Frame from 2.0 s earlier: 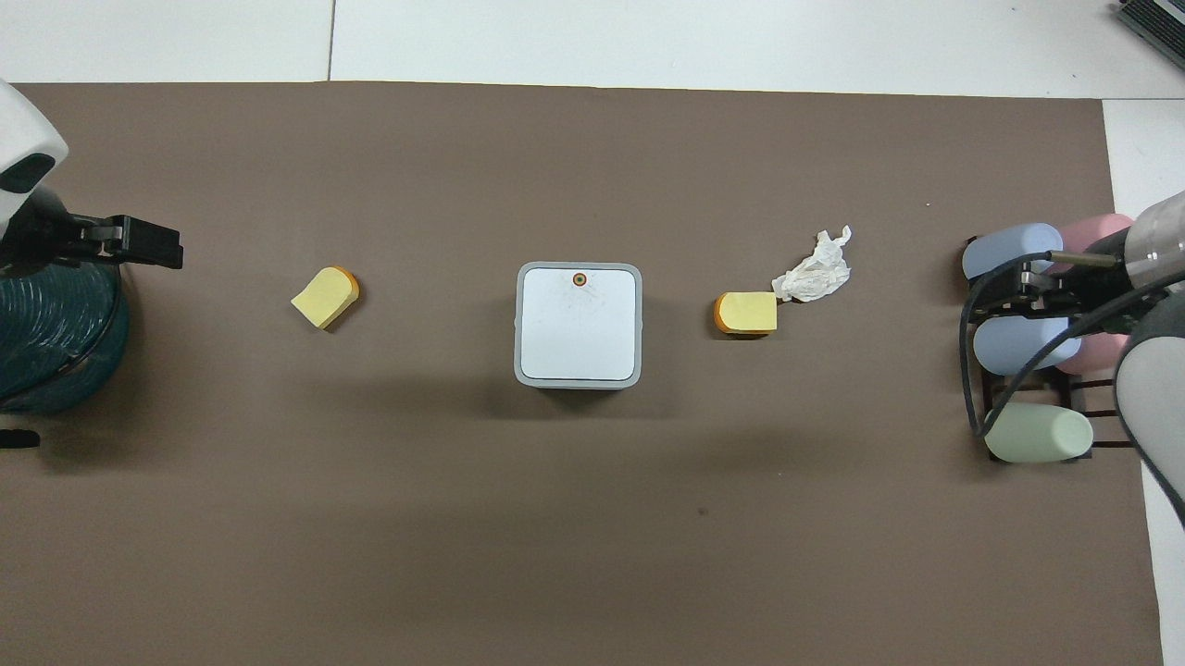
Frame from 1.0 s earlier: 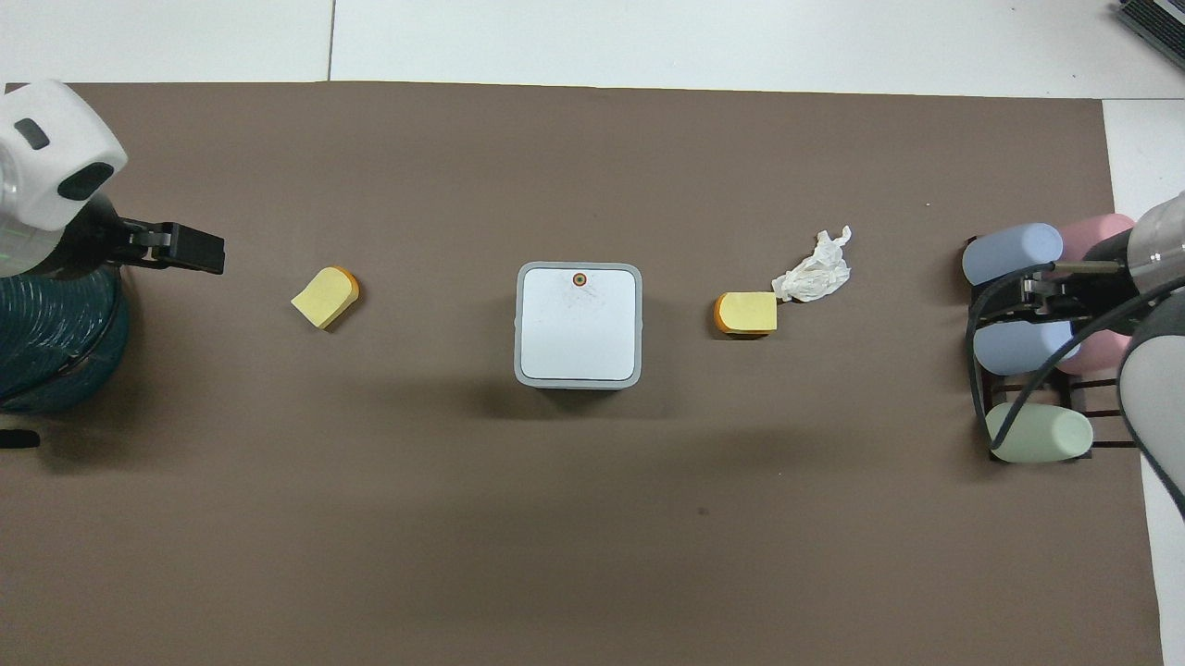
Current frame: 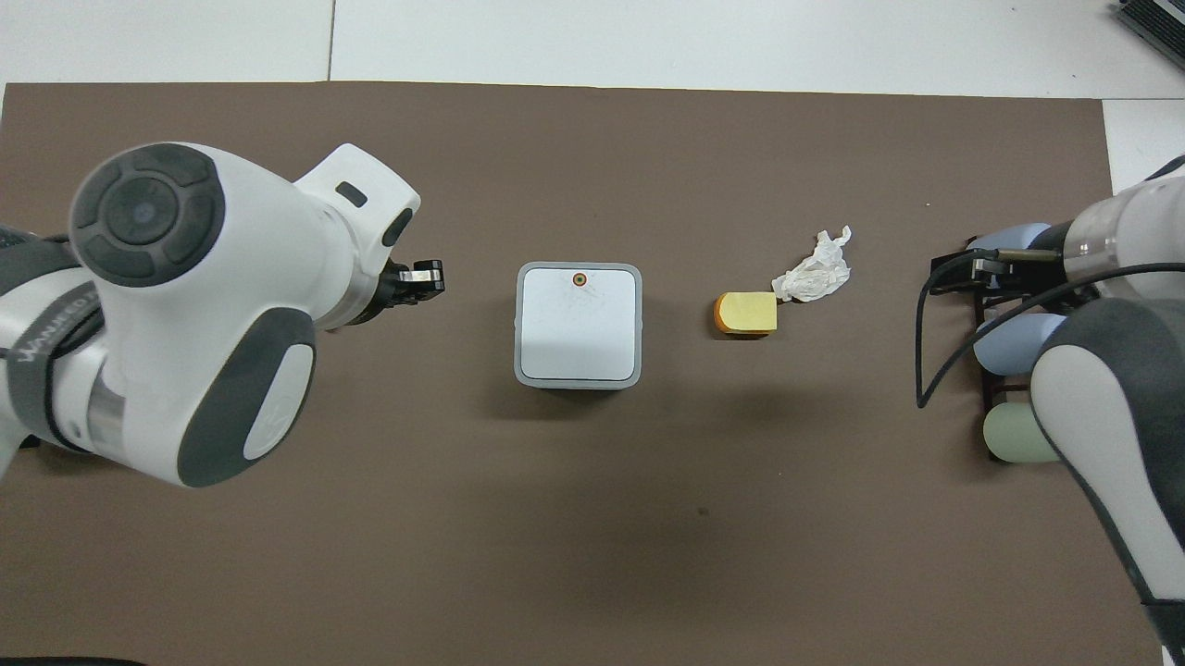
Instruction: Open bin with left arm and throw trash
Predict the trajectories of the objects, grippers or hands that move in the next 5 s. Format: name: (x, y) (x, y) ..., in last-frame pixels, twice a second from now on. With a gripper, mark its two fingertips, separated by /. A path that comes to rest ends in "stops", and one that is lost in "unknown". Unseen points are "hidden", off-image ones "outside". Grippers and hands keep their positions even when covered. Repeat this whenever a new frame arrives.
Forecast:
crumpled white tissue: (815, 270) (815, 270) (815, 270) (817, 270) (824, 266) (814, 250) (790, 249) (670, 286) (559, 324) stops
robot's left gripper: (412, 292)/(390, 295) (492, 285)/(492, 285) (531, 282)/(531, 283) (556, 286)/(556, 286) (570, 292)/(569, 293) (573, 295)/(572, 296) (489, 278)/(488, 278) (375, 267)/(374, 268) (317, 252)/(261, 252) (328, 265)/(255, 258) (341, 272)/(275, 262)
robot's right gripper: (1023, 293)/(937, 284) (926, 257)/(855, 249) (852, 261)/(792, 256) (832, 278)/(811, 276) (835, 252)/(834, 252) (834, 231)/(833, 230) (770, 248)/(769, 248) (668, 290)/(667, 290) (593, 316)/(592, 315) (623, 322)/(581, 285) (729, 288)/(669, 250)

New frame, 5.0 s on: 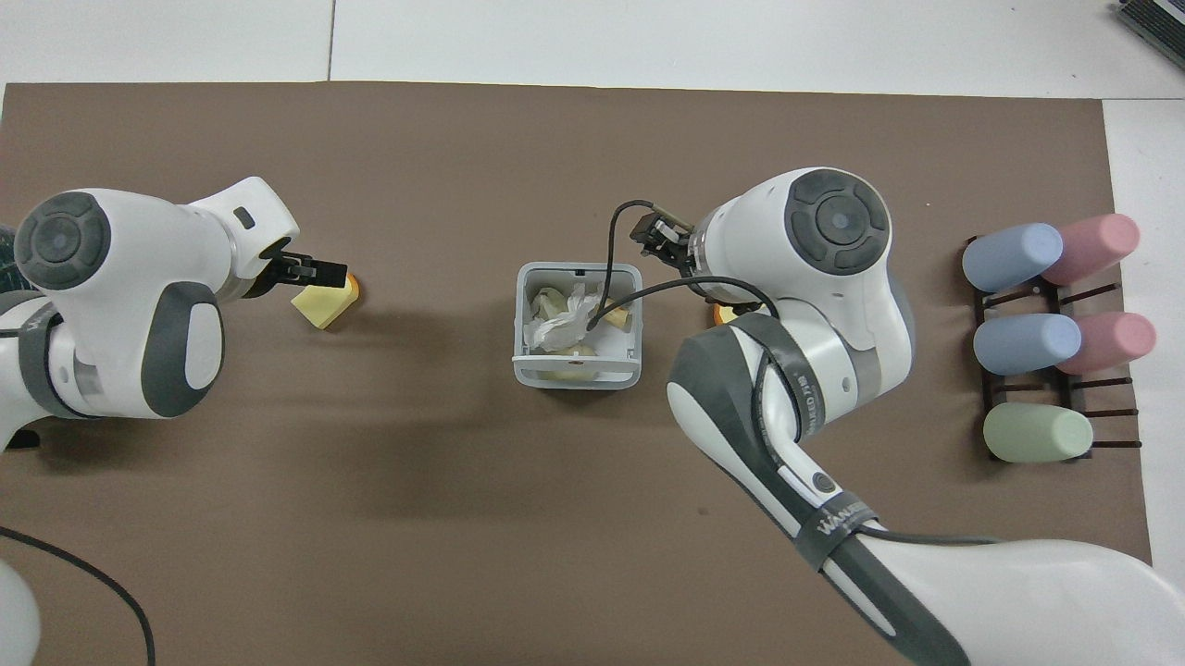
yellow sponge piece: (326, 296) (326, 296) (326, 296) (364, 292) (436, 284) (533, 316) (564, 330) (588, 328) (600, 332) stops
yellow sponge with orange end: (746, 313) (746, 313) (746, 313) (748, 312) (752, 311) (765, 283) (765, 286) (689, 295) (668, 299) (611, 312) (587, 334)
robot's left gripper: (342, 272)/(275, 263) (354, 277)/(297, 267) (349, 286)/(323, 281) (340, 271)/(332, 270) (448, 263)/(443, 264) (550, 297)/(544, 299) (584, 304)/(545, 316) (591, 296)/(527, 317) (494, 258)/(423, 281) (278, 226)/(199, 235) (191, 232)/(92, 239)
robot's right gripper: (730, 287)/(670, 250) (781, 292)/(719, 276) (784, 315)/(747, 309) (764, 316)/(762, 316) (765, 310)/(764, 310) (783, 280)/(781, 280) (782, 286)/(780, 285) (706, 296)/(704, 295) (666, 303)/(665, 302) (602, 330)/(595, 327) (625, 341)/(566, 321)

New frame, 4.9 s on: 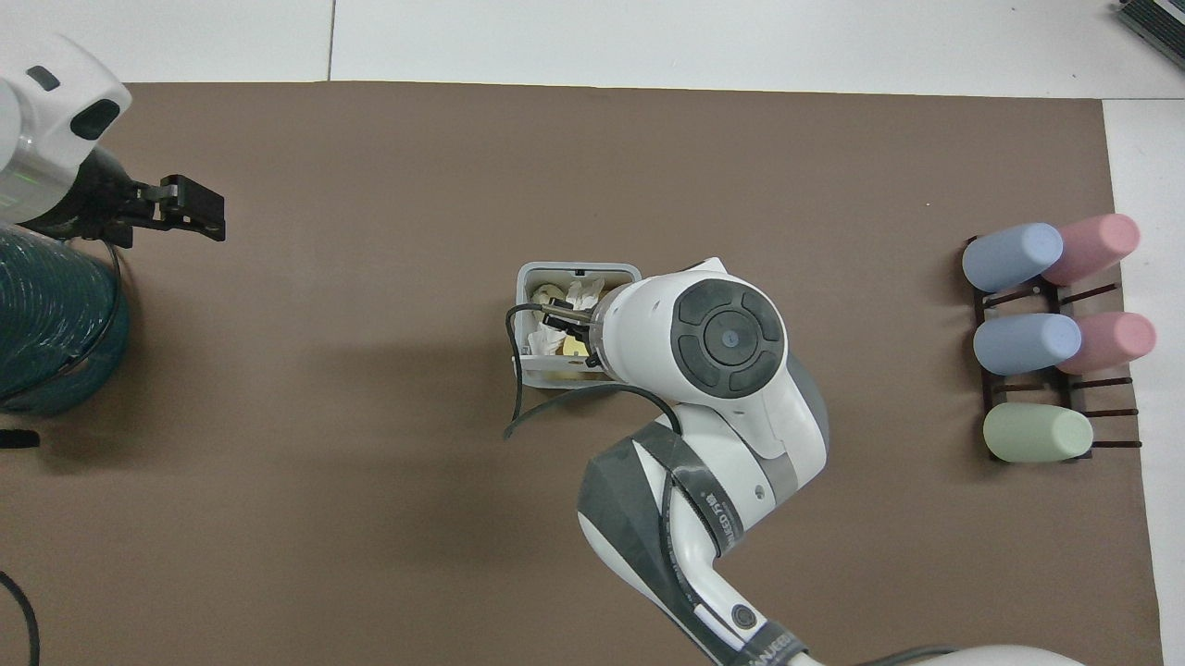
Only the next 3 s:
yellow sponge with orange end: (585, 335) (592, 331) (611, 327) stops
robot's left gripper: (200, 232)/(105, 239) (201, 236)/(102, 242) (220, 250)/(124, 254) (219, 254)/(123, 258) (209, 253)/(113, 259) stops
robot's right gripper: (615, 341)/(569, 325) (676, 314)/(605, 290) (858, 301)/(775, 283) (994, 314)/(898, 300) (1038, 300)/(942, 298) stops

